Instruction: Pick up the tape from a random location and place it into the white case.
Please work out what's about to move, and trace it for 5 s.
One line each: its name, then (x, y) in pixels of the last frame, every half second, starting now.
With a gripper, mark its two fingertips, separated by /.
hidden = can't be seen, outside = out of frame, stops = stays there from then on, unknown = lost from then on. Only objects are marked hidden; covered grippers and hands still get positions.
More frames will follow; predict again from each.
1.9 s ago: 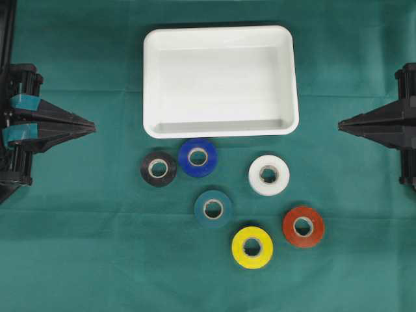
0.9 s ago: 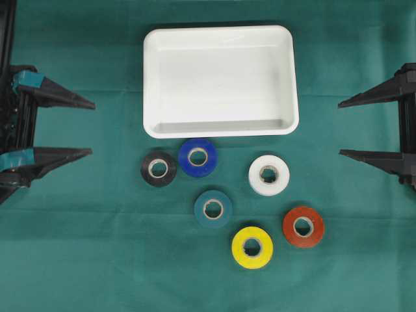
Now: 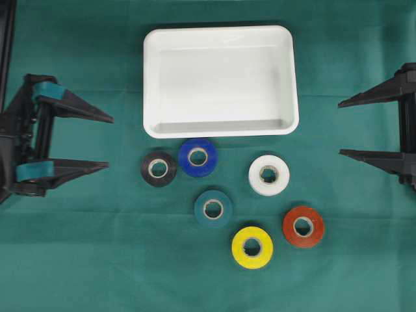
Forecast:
robot's left gripper: (113, 116)/(105, 174) (133, 118)/(126, 176) (141, 126)/(135, 180) (144, 134)/(140, 185) (144, 135)/(140, 185) (144, 134)/(140, 185) (145, 135)/(141, 185) (150, 145)/(147, 191) (157, 152)/(154, 195) (159, 158)/(157, 200) (159, 163)/(157, 203)
robot's right gripper: (346, 158)/(341, 100) (346, 158)/(341, 100) (345, 158)/(341, 101) (345, 159)/(340, 102) (345, 159)/(340, 103) (344, 159)/(339, 102) (342, 160)/(338, 103) (341, 160)/(336, 104) (339, 161)/(334, 105) stops

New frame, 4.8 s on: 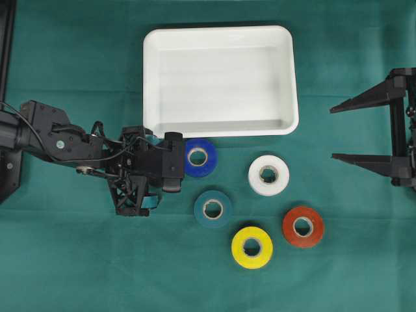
black tape roll: hidden hidden hidden hidden hidden (132, 154) (130, 153) (129, 148) (123, 117) (117, 87) (122, 67)
robot's left gripper: (159, 162)/(157, 202) (158, 171)/(157, 194) (155, 178)/(154, 186) (148, 181)/(148, 190) (145, 174)/(144, 184) (131, 164)/(130, 174) (130, 164)/(129, 174) (130, 164)/(129, 174) (130, 163)/(129, 173) (127, 111)/(129, 121) (113, 73)/(116, 81)

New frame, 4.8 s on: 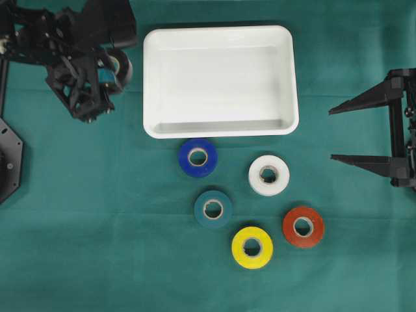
black tape roll: (113, 68) (136, 65) (159, 61) (211, 59) (216, 59) (216, 59) (216, 62) (213, 73) (213, 80) (213, 86) (213, 92)
robot's left gripper: (117, 78)/(120, 87) (117, 74)/(120, 82) (167, 72)/(169, 81) (217, 66)/(219, 75) (221, 67)/(223, 76) (221, 67)/(223, 76) (221, 67)/(223, 76) (216, 80)/(218, 88) (221, 94)/(223, 101) (222, 96)/(224, 104) (215, 84)/(223, 119)

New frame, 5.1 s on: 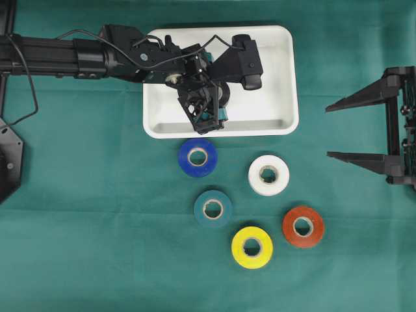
robot's left gripper: (214, 83)/(222, 121) (212, 75)/(221, 115) (209, 50)/(216, 96) (206, 48)/(214, 95) (217, 110)/(214, 159) (202, 113)/(199, 163) (149, 105)/(144, 159) (101, 111)/(97, 162) (93, 120)/(89, 169) stops
robot's right gripper: (332, 160)/(328, 105) (332, 160)/(328, 105) (332, 159)/(328, 105) (332, 159)/(328, 104) (332, 159)/(328, 104) (331, 159)/(328, 104) (331, 159)/(328, 105) (331, 159)/(328, 105) (327, 161)/(324, 107) (327, 161)/(324, 107) (331, 178)/(323, 125)

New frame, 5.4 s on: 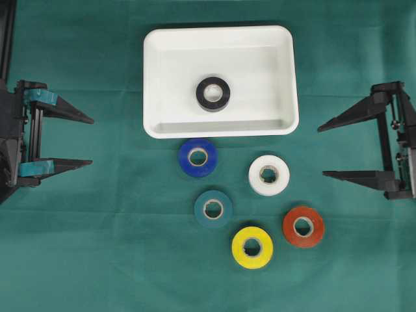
robot's right gripper: (327, 179)/(320, 125) (299, 186)/(291, 132) (298, 186)/(290, 133) (293, 188)/(288, 137) (290, 191)/(288, 143) (290, 193)/(287, 144) (289, 193)/(287, 144) (283, 196)/(281, 149) (275, 201)/(273, 157) (268, 209)/(266, 168) (266, 210)/(265, 170)

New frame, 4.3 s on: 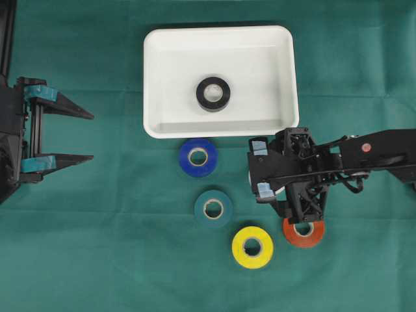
white tape roll: (269, 175) (269, 175) (269, 174) (270, 173) (270, 170) (272, 162) (275, 155) (277, 153) (277, 153) (277, 152) (277, 149)
robot's right gripper: (268, 208)/(266, 165) (265, 211)/(265, 170) (266, 205)/(265, 176) (266, 197)/(266, 182) (267, 194)/(267, 179) (272, 186)/(272, 169) (280, 178)/(280, 159) (281, 177)/(281, 159) (281, 177)/(281, 159) (281, 177)/(281, 159) (278, 157)/(279, 139)

